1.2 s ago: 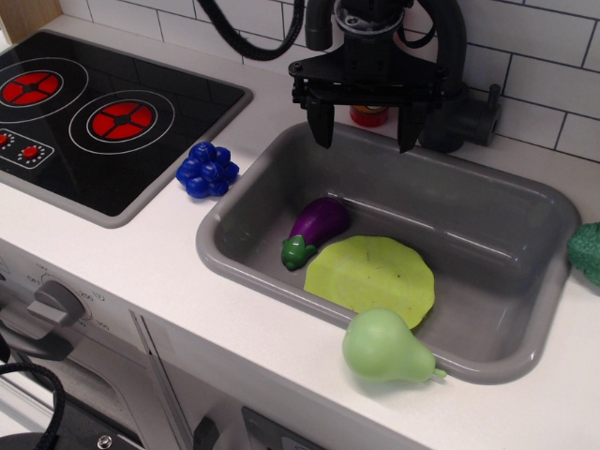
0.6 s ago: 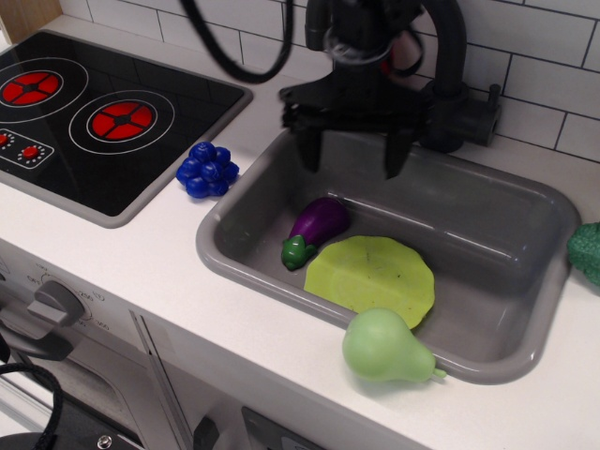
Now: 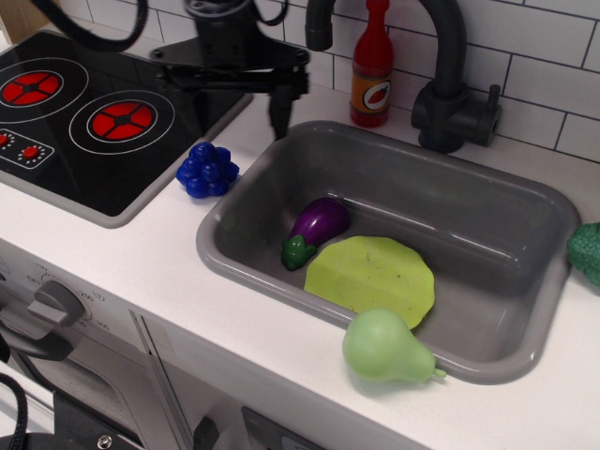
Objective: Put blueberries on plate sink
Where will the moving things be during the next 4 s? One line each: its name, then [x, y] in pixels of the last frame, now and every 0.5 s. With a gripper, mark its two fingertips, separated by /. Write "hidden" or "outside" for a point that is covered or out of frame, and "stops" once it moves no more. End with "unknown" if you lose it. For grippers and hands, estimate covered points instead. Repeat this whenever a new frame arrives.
blue toy blueberries: [207, 171] [207, 171] [207, 171] [208, 167] [214, 157] [273, 145] [322, 199] [356, 259] [372, 277]
black robot gripper: [200, 134]/[279, 139] [162, 135]/[242, 140] [161, 161]/[241, 166] [173, 172]/[237, 177] [182, 161]/[239, 165] [244, 150]/[301, 148] [295, 204]/[351, 204] [331, 265]/[385, 267] [336, 279]/[408, 284]

